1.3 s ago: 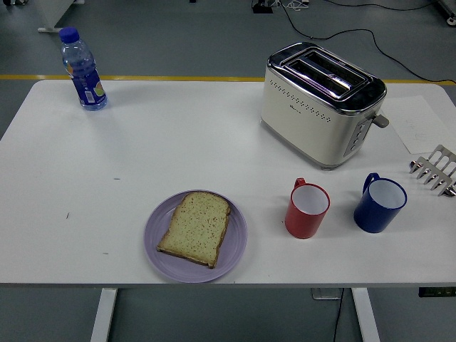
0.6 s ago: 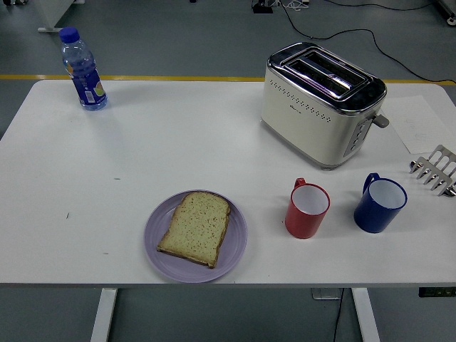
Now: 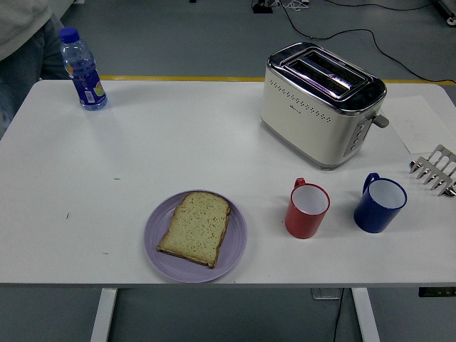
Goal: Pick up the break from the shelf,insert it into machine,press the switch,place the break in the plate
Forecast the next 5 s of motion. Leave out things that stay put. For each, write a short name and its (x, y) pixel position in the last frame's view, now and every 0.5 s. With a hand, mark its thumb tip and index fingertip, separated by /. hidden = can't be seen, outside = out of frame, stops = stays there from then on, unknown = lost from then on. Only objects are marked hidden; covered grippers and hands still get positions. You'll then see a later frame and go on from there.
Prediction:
slice of bread: (196, 229) (196, 229) (197, 228) (198, 229) (207, 219) (401, 101) (446, 151) (436, 163) stops
purple plate: (195, 236) (195, 236) (197, 234) (197, 234) (205, 225) stops
left hand: outside (175, 104)/(185, 110) (204, 193)/(211, 198) (209, 196)/(217, 199) (218, 185)/(227, 185) (396, 54)/(395, 71) (451, 143)/(453, 152) (452, 152)/(451, 164) (401, 60)/(408, 68) outside outside
right hand: outside outside (298, 11)/(294, 21) (357, 49)/(353, 58) (366, 62)/(363, 68) outside (380, 63)/(385, 70) (380, 66)/(383, 73) (362, 6)/(360, 11) (100, 1)/(96, 4) outside

